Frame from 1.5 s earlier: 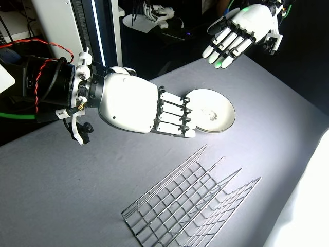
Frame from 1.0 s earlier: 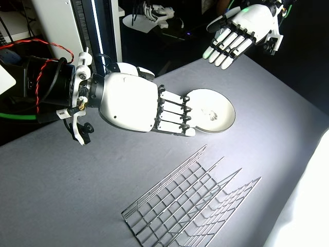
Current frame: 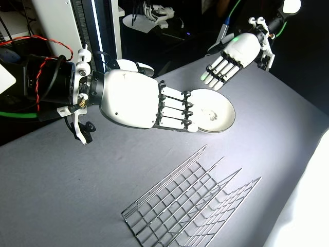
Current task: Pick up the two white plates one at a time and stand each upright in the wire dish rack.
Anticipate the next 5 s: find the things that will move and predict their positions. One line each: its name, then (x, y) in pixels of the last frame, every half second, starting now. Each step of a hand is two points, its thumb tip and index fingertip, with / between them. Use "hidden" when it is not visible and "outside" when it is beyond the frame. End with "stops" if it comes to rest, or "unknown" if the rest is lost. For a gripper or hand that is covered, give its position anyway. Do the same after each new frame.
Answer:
white plate with dark rim: (209, 111) (209, 111) (209, 111) (209, 111) (206, 112) (203, 113) (200, 114) stops
left robot hand: (153, 74)/(196, 98) (154, 80)/(195, 96) (154, 87)/(194, 93) (154, 94)/(192, 91) (155, 98)/(192, 92) (155, 102)/(191, 93) (156, 105)/(190, 94) (152, 118)/(195, 98) (153, 127)/(198, 101) (159, 133)/(199, 105) (168, 133)/(203, 107)
right robot hand: (209, 52)/(202, 79) (212, 58)/(205, 86) (216, 64)/(209, 93) (220, 70)/(212, 99) (215, 73)/(206, 102) (209, 76)/(200, 104) (204, 79)/(194, 107) stops

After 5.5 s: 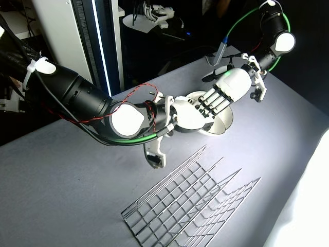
white plate with dark rim: (200, 114) (200, 113) (198, 111) (197, 109) (201, 100) (214, 93) (229, 99) (234, 122) (228, 145) (214, 167) (197, 191)
left robot hand: (176, 130)/(205, 108) (187, 116)/(204, 106) (188, 112)/(203, 104) (190, 107)/(205, 99) (195, 95)/(211, 86) (207, 85)/(227, 75) (222, 85)/(245, 79) (226, 108)/(253, 104) (218, 129)/(246, 127) (201, 155)/(228, 159) (181, 185)/(208, 192)
right robot hand: (203, 80)/(194, 107) (203, 78)/(195, 106) (212, 69)/(206, 100) (222, 60)/(217, 92) (229, 52)/(228, 84) (231, 47)/(238, 78) (228, 50)/(238, 82) (212, 57)/(217, 89) (209, 67)/(211, 96) (212, 69)/(214, 100) (215, 72)/(216, 102)

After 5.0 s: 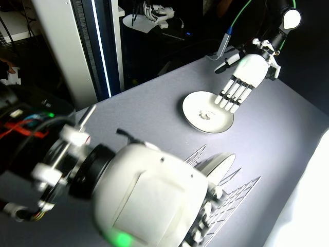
white plate with dark rim: (197, 191) (185, 208) (179, 209) (182, 211) (187, 214) hidden (188, 214) stops
white plate with dark rim: (208, 112) (208, 112) (208, 112) (208, 112) (208, 112) (208, 112) hidden (215, 109) stops
left robot hand: (181, 185)/(208, 192) (172, 195)/(193, 208) (167, 197)/(187, 209) (172, 194)/(204, 214) (181, 186)/(235, 221) (187, 135)/(256, 164) (200, 88)/(242, 97) (174, 117)/(232, 88) (175, 119)/(223, 93) (184, 122)/(225, 98) (189, 126)/(226, 103)
right robot hand: (215, 72)/(216, 102) (214, 70)/(214, 101) (213, 71)/(213, 101) (213, 71)/(213, 101) (216, 72)/(216, 102) (214, 72)/(215, 103) (212, 72)/(214, 103) (210, 71)/(212, 103) stops

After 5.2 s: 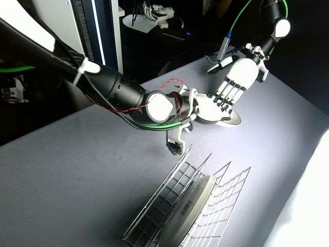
white plate with dark rim: (188, 214) (188, 214) (190, 210) stops
white plate with dark rim: (217, 110) (217, 110) (216, 109) (213, 109) (207, 109) (208, 106) (219, 99) (223, 86) (221, 96) (214, 115) (203, 141)
wire dish rack: (187, 207) (187, 207) (190, 204) stops
left robot hand: (192, 128)/(226, 104) (198, 126)/(228, 105) (204, 118)/(225, 105) (204, 113)/(221, 103) (199, 109)/(215, 102) (201, 103)/(218, 95) (212, 92)/(231, 82) (217, 77)/(240, 69) (215, 84)/(241, 78) (208, 102)/(234, 96) (196, 128)/(220, 126)
right robot hand: (208, 73)/(212, 101) (208, 73)/(212, 101) (208, 72)/(212, 101) (209, 71)/(213, 101) (212, 69)/(215, 100) (217, 67)/(223, 99) (228, 63)/(240, 97) (233, 50)/(243, 87) (233, 49)/(244, 84) stops

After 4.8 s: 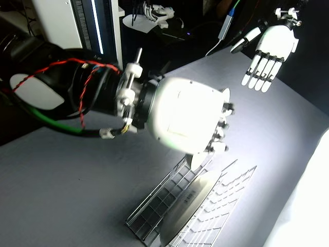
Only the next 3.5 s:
white plate with dark rim: (208, 130) (196, 158) (192, 166) (191, 169) (190, 171) stops
left robot hand: (201, 116)/(225, 113) (189, 145)/(213, 145) (186, 150)/(215, 149) (185, 149)/(222, 145) (184, 147)/(228, 141) (179, 133)/(223, 121) (173, 115)/(215, 98) (169, 101)/(209, 79)
right robot hand: (232, 51)/(244, 84) (231, 51)/(242, 84) (231, 51)/(241, 84) (230, 51)/(241, 84) (229, 51)/(240, 84) (227, 49)/(236, 81) (225, 46)/(232, 76) (223, 43)/(229, 73)

